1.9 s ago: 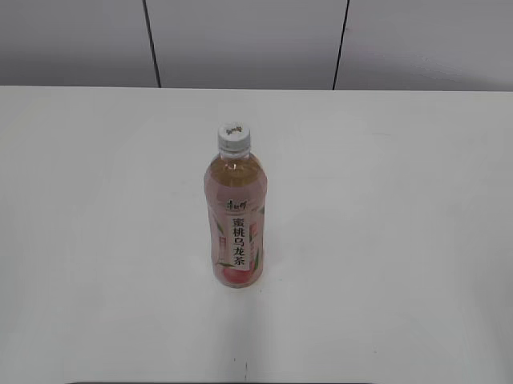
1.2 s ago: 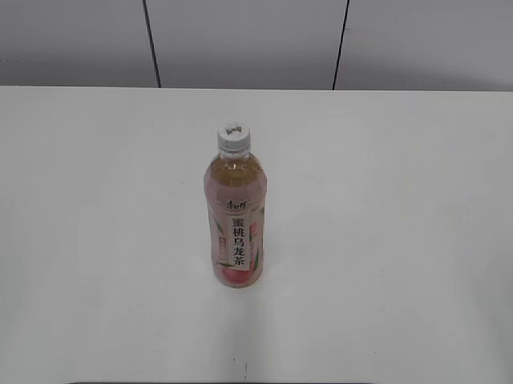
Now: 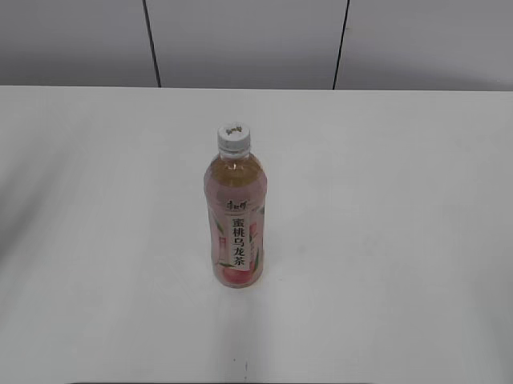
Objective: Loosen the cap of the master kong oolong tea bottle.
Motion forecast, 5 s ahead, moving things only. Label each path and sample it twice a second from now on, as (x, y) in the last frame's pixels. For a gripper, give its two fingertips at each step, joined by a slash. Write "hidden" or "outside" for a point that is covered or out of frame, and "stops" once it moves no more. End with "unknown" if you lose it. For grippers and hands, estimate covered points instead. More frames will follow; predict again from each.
robot's left gripper: outside outside/(5, 40) (92, 151)/(113, 162) (129, 184)/(151, 218) (167, 170)/(191, 210) (225, 175)/(245, 213) (255, 172)/(274, 209) (257, 174)/(272, 201) stops

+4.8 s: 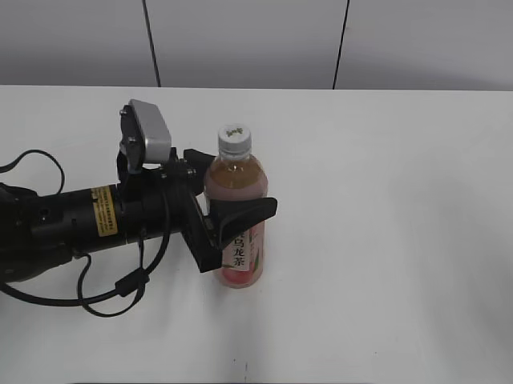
robot's right gripper: outside (485, 58)/(511, 54) (355, 61)/(367, 44) (246, 63)/(263, 53) (205, 92)/(239, 78) (215, 145)/(247, 129) (226, 144)/(244, 130) (239, 146)/(230, 124) (246, 138)/(218, 129) (247, 143)/(214, 124) (231, 144)/(233, 92)

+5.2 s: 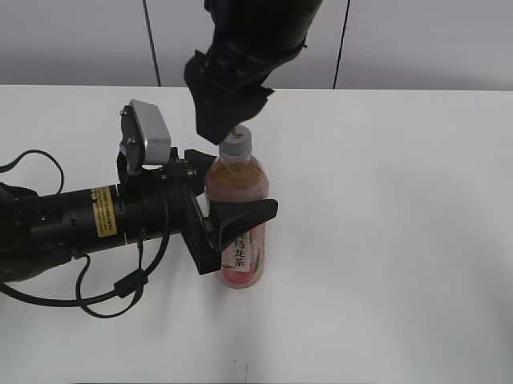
white bottle cap: (236, 139) (236, 139) (236, 139) (236, 139) (236, 140) (235, 140) (236, 138) (240, 135) (242, 132) (240, 130) (261, 115)
robot's right gripper: (216, 128)/(240, 87) (206, 107)/(258, 93) (211, 148)/(256, 134) (219, 139)/(243, 131) (225, 145)/(236, 126) (238, 148)/(222, 126) (251, 139)/(223, 128) (256, 129)/(227, 125) (260, 123)/(232, 123) (255, 123)/(228, 127) (252, 110)/(224, 114)

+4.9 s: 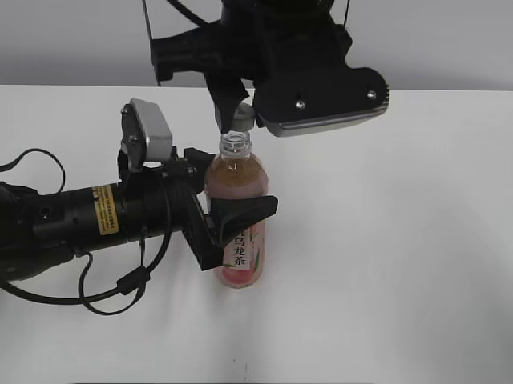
white bottle cap: (240, 117) (330, 110) (409, 119) (420, 207) (427, 267) stops
robot's left gripper: (257, 172)/(272, 199) (257, 172)/(272, 198) (257, 172)/(272, 198) (257, 171)/(272, 198) (257, 171)/(272, 198) (256, 169)/(273, 199) (253, 144)/(274, 177) (243, 98)/(267, 133) (167, 80)/(200, 118) (39, 167)/(89, 168) outside
robot's right gripper: (251, 115)/(224, 120) (301, 85)/(275, 74) (413, 135)/(406, 118) (427, 239)/(437, 229) (414, 263)/(448, 248) (471, 228)/outside outside outside stops

